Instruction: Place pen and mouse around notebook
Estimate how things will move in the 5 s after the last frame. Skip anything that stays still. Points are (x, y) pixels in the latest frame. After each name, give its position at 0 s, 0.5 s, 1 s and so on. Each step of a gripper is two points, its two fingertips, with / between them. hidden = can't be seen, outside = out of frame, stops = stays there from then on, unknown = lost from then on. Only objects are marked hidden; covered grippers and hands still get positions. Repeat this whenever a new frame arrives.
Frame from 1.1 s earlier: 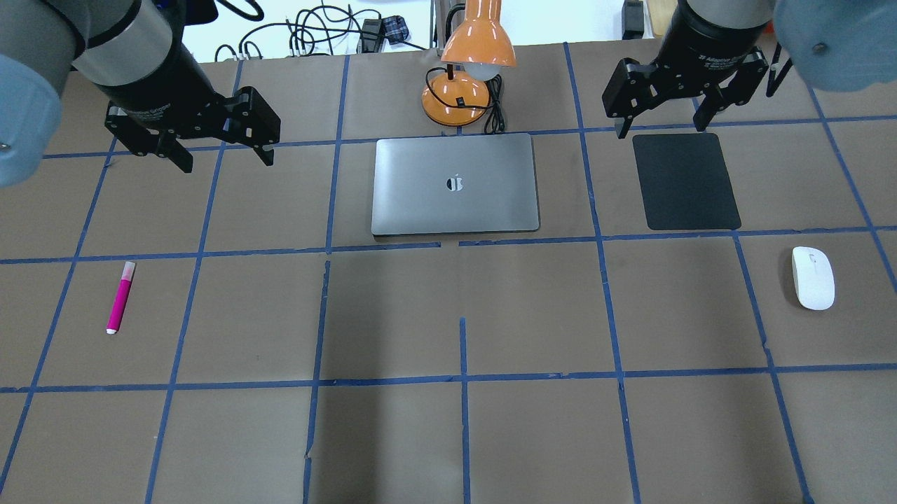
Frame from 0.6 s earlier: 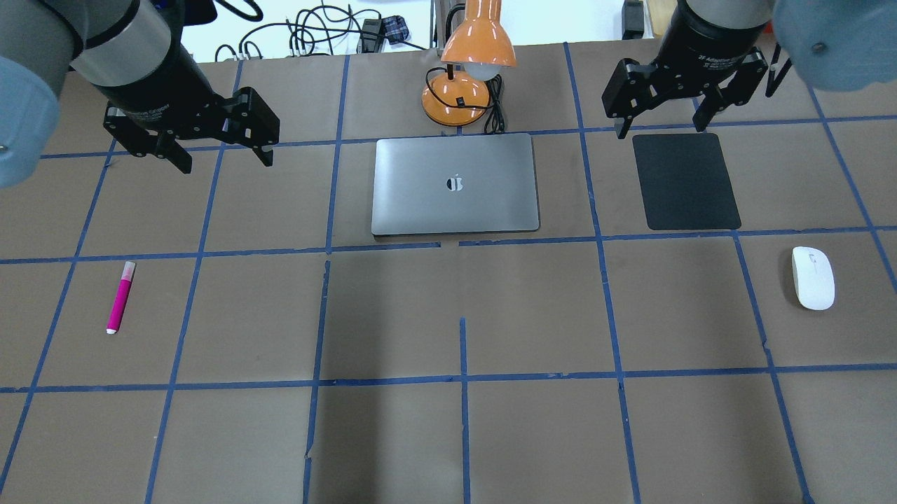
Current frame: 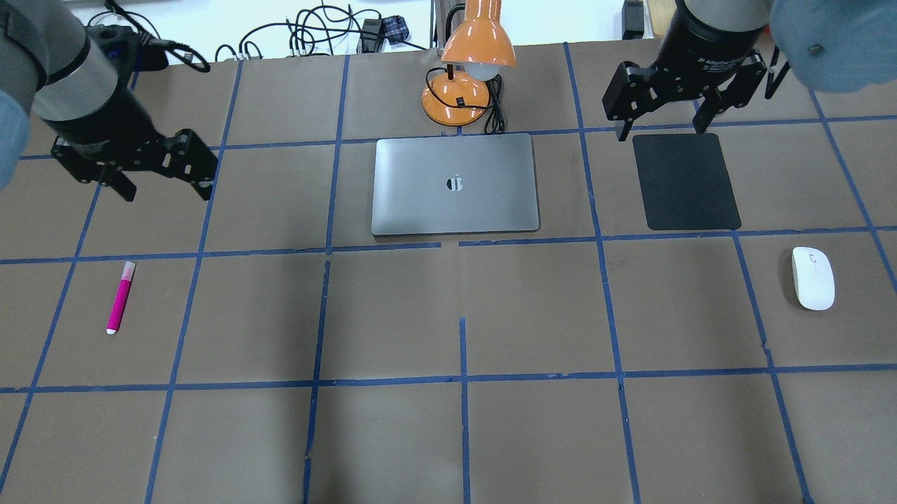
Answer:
pink pen: (121, 297) (121, 297) (121, 297) (121, 297) (121, 295) (123, 293) (175, 278) (276, 260) (385, 273) (447, 282) (467, 296)
white computer mouse: (813, 277) (813, 277) (813, 277) (813, 277) (813, 277) (813, 277) (812, 264) (802, 228) (717, 170) (689, 173) (683, 178)
robot's left gripper: (136, 196)/(206, 194) (94, 251)/(149, 254) (96, 282)/(144, 284) (103, 293)/(147, 294) (115, 299)/(133, 299) (120, 296)/(129, 296) (161, 276)/(170, 273) (272, 261)/(281, 256) (385, 274)/(390, 266) (441, 287)/(443, 278) (464, 301)/(466, 292)
robot's right gripper: (622, 136)/(694, 129) (671, 157)/(739, 155) (764, 207)/(821, 207) (785, 243)/(837, 242) (796, 274)/(850, 273) (791, 283)/(845, 283) (798, 280)/(839, 280) (781, 228)/(818, 227) (689, 168)/(722, 167) (671, 177)/(701, 175) (666, 181)/(699, 179)

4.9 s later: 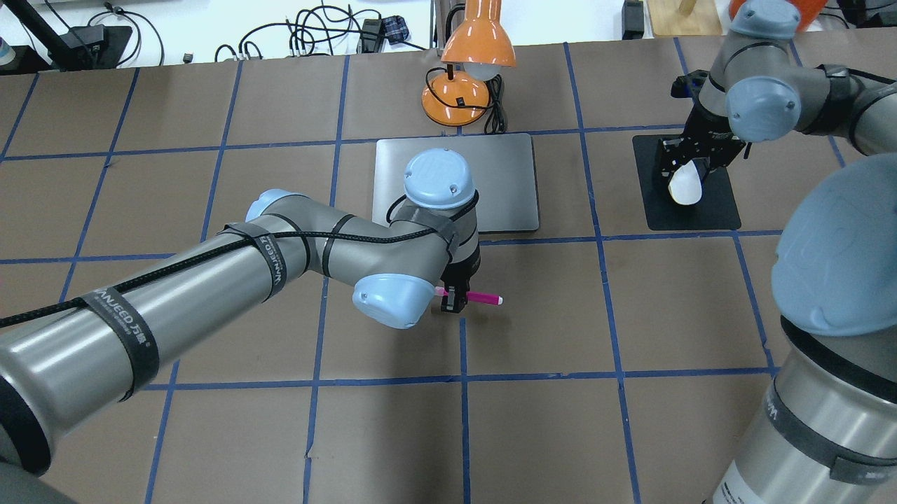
robot's left gripper: (460, 300)/(461, 291) (460, 299)/(466, 275) (376, 252)/(418, 210) (214, 193)/(289, 174) (173, 142)/(249, 141) (176, 116)/(251, 115) stops
robot's right gripper: (667, 181)/(698, 179) (662, 168)/(709, 164) (643, 129)/(697, 123) (597, 131)/(671, 126) (600, 127)/(674, 124) (615, 119)/(691, 116) (623, 118)/(700, 115) (625, 113)/(703, 111) (631, 110)/(709, 106) (629, 106)/(707, 102) (626, 103)/(704, 100)

